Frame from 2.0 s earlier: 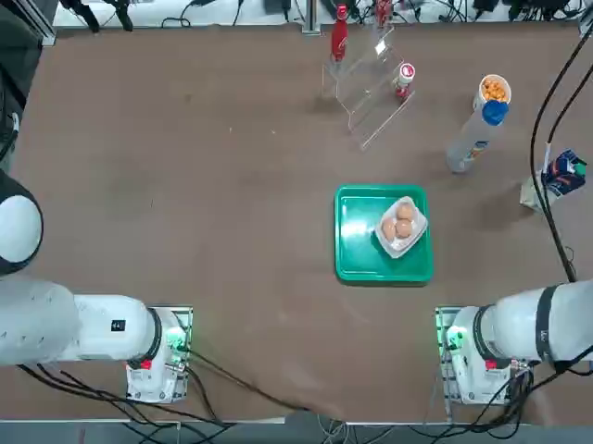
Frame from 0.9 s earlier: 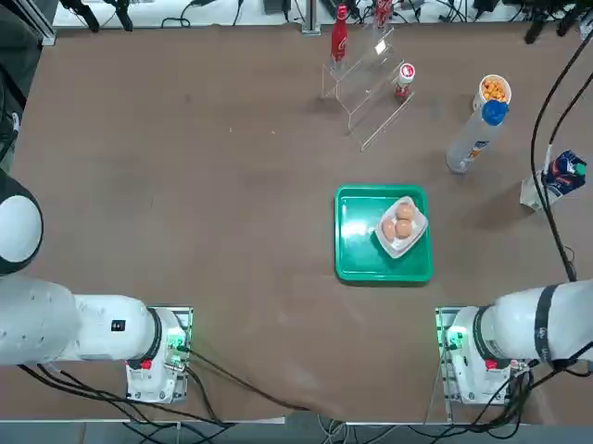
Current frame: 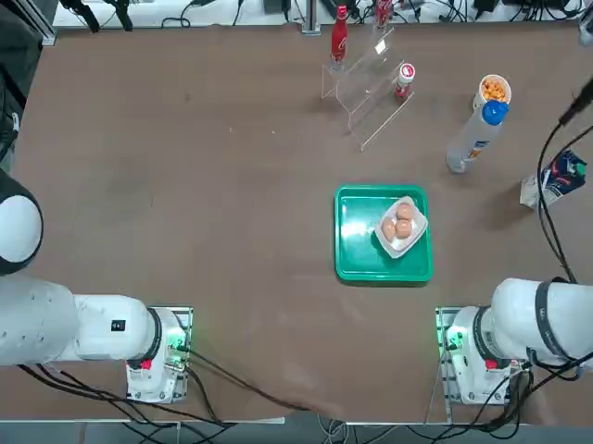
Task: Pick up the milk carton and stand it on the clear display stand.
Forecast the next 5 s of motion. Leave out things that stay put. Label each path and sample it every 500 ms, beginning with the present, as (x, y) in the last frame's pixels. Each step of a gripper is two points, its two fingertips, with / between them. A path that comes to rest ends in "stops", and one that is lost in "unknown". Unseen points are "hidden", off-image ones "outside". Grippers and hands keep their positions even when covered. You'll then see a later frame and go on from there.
blue and white milk carton: (554, 180) (554, 180) (554, 180) (554, 180) (554, 180) (553, 180) (560, 167) (570, 150) (575, 109) (550, 66) (511, 42)
right gripper: (573, 108)/(591, 118) (571, 146)/(589, 162) (573, 147)/(576, 173) (567, 154)/(576, 180) (563, 158)/(573, 184) (560, 161)/(570, 187) (567, 148)/(577, 173) (577, 129)/(588, 153) (585, 84)/(591, 106) (558, 38)/(574, 56) (515, 14)/(536, 28)

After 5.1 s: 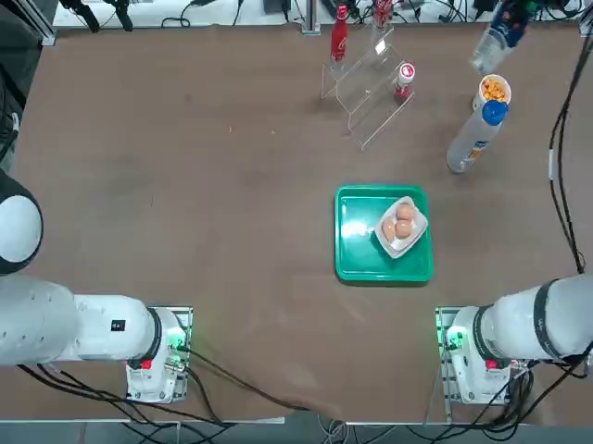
blue and white milk carton: (501, 36) (451, 38) (416, 42) (402, 42) (388, 43) stops
right gripper: (504, 8)/(526, 21) (450, 11)/(472, 22) (411, 17)/(433, 25) (397, 19)/(418, 27) (382, 21)/(404, 28) (376, 23)/(399, 30) (374, 26)/(398, 32) (373, 27)/(398, 31) (375, 18)/(405, 20) (378, 5)/(416, 9) outside

